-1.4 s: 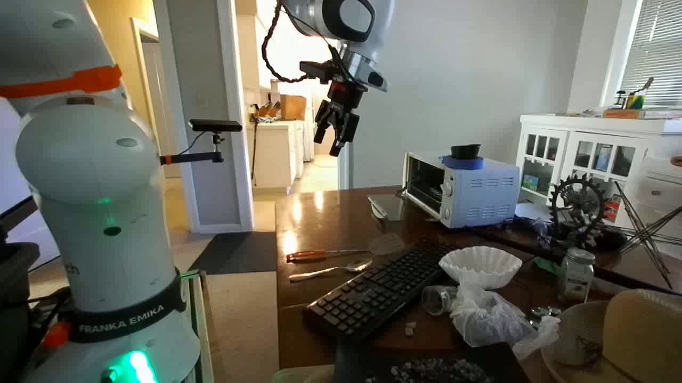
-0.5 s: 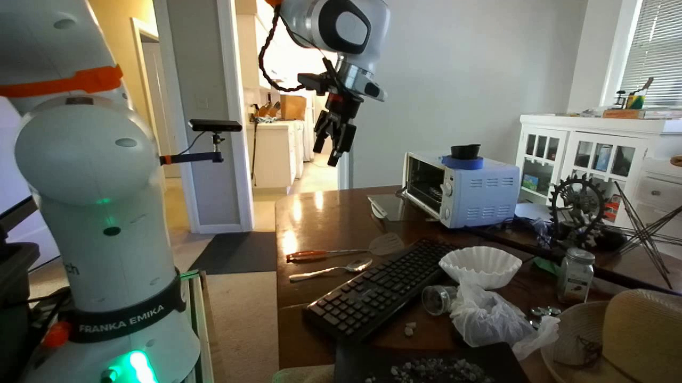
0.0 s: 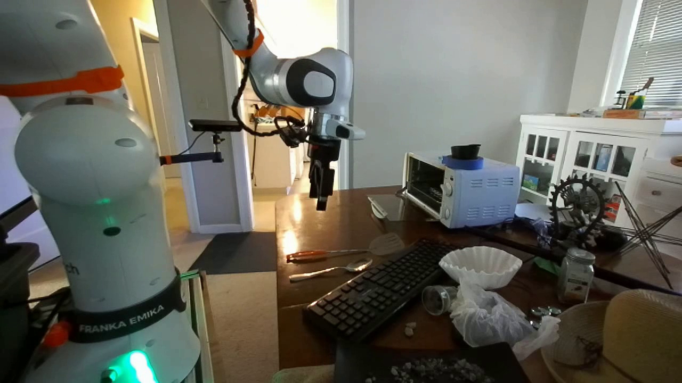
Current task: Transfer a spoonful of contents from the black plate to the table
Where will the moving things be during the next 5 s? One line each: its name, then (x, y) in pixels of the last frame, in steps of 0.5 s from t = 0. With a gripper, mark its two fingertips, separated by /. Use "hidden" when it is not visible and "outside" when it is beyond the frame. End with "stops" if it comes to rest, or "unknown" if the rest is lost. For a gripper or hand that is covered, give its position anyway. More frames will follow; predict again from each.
gripper: (322, 210)/(314, 198) (345, 232)/(337, 222) (346, 231)/(338, 221) (346, 241)/(337, 229) (340, 258)/(332, 244) (348, 266)/(342, 249) (345, 271)/(338, 253) (343, 273)/(338, 262) (342, 271)/(338, 262) (340, 266)/(339, 263) (339, 265)/(339, 263)

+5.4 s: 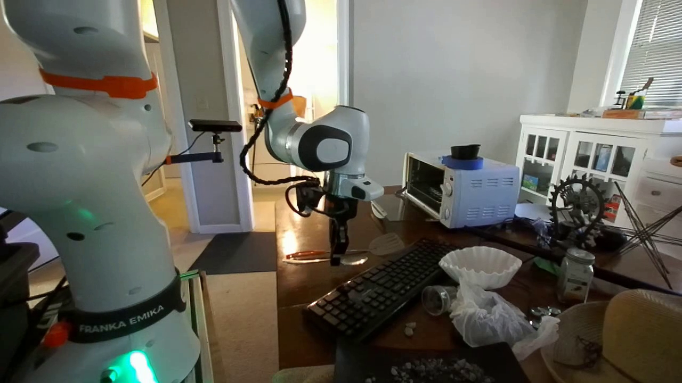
metal spoon: (327, 261) (332, 258) (296, 289) (272, 324) (288, 342) (309, 357) (316, 357) (323, 357) (326, 361) (330, 364) (335, 364)
gripper: (336, 265)/(335, 263) (350, 257)/(349, 255) (316, 295)/(315, 291) (290, 337)/(289, 331) (307, 343)/(305, 337) (329, 369)/(327, 363) (338, 372)/(336, 366) (337, 365)/(336, 359) (334, 369)/(333, 363) (342, 377)/(341, 371) (349, 376)/(348, 370)

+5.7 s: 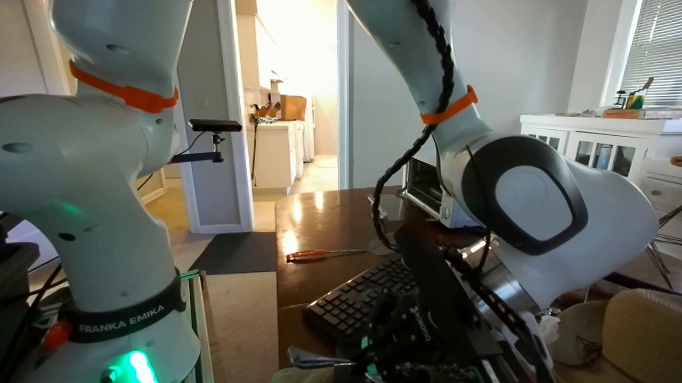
metal spoon: (343, 365) (345, 362) (349, 377) hidden hidden hidden hidden hidden hidden hidden (386, 347)
gripper: (354, 373)/(352, 367) (356, 371)/(355, 365) (365, 380)/(364, 374) outside outside outside/(388, 382) outside/(389, 379) outside/(388, 379) outside/(379, 380) (378, 376)/(376, 370) (378, 357)/(376, 351)

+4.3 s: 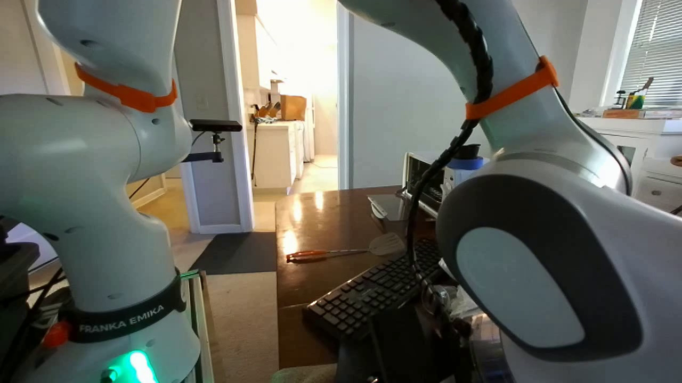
metal spoon: hidden (390, 360) (382, 332) (385, 280) (369, 249) (351, 242) (339, 237) (338, 237) (343, 243) (366, 257) (399, 276)
gripper: (378, 382)/(377, 376) (378, 367)/(377, 361) (381, 336)/(380, 331) (391, 277)/(390, 273) (377, 246)/(376, 243) (356, 240)/(355, 237) (346, 234)/(346, 232) (342, 239)/(341, 236) (358, 241)/(357, 238) (374, 253)/(374, 250) (405, 273)/(404, 269)

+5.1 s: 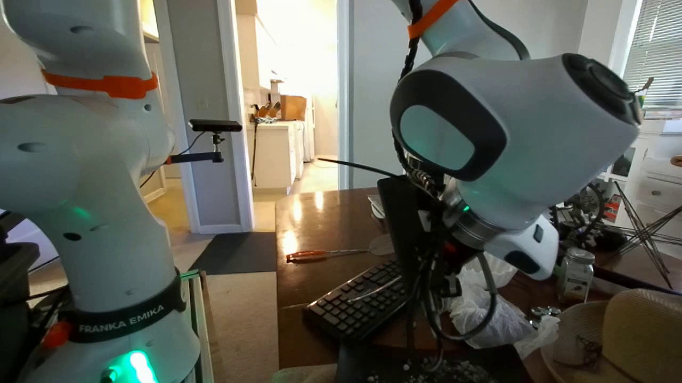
metal spoon: (404, 279) (426, 304) (448, 330) hidden hidden hidden hidden hidden hidden hidden hidden
gripper: (411, 277)/(410, 272) (440, 297)/(439, 292) (448, 332)/(447, 327) (465, 371)/(463, 364) outside outside outside outside outside/(477, 381) outside/(462, 315) (487, 289)/(443, 254)

